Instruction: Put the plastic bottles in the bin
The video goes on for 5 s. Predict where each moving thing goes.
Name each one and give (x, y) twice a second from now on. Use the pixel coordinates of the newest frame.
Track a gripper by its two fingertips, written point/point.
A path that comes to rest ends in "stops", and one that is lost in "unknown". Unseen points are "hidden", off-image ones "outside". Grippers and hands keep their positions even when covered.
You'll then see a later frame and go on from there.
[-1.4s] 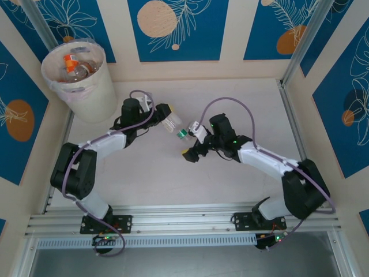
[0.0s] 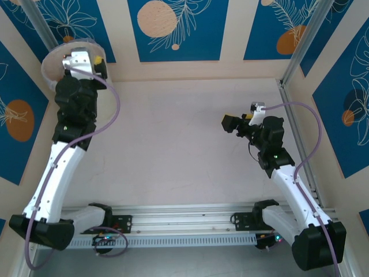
robot's left gripper: (77, 59)/(95, 58) (49, 44)/(66, 43) (45, 49)/(61, 48) (67, 61)/(82, 67) (65, 53)/(90, 60) (83, 62)/(99, 62) (81, 62)/(96, 61) (84, 58)/(102, 54) (93, 66)/(113, 69) (94, 70)/(114, 70) (88, 64)/(108, 61)
robot's right gripper: (225, 115)/(242, 115) (222, 115)/(239, 115) (218, 113)/(235, 114) (209, 110)/(225, 111) (205, 113)/(223, 112) (204, 116)/(222, 115) (203, 116)/(221, 115) (203, 117)/(221, 115) (203, 119)/(221, 116) (203, 120)/(221, 117) (207, 117)/(226, 115)

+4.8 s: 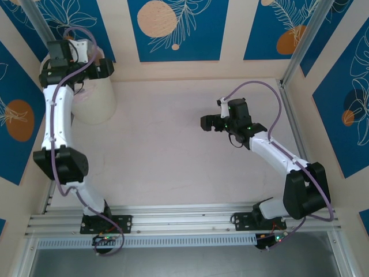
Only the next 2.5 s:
robot's left gripper: (91, 68)/(111, 66) (103, 78)/(122, 78) (97, 123)/(118, 119) (105, 136)/(125, 135) (107, 134)/(127, 133) (104, 133)/(125, 132)
robot's right gripper: (203, 120)/(222, 117) (219, 116)/(239, 115) (242, 119)/(261, 125) (242, 126)/(260, 132) (240, 128)/(259, 131) (232, 133)/(251, 133)

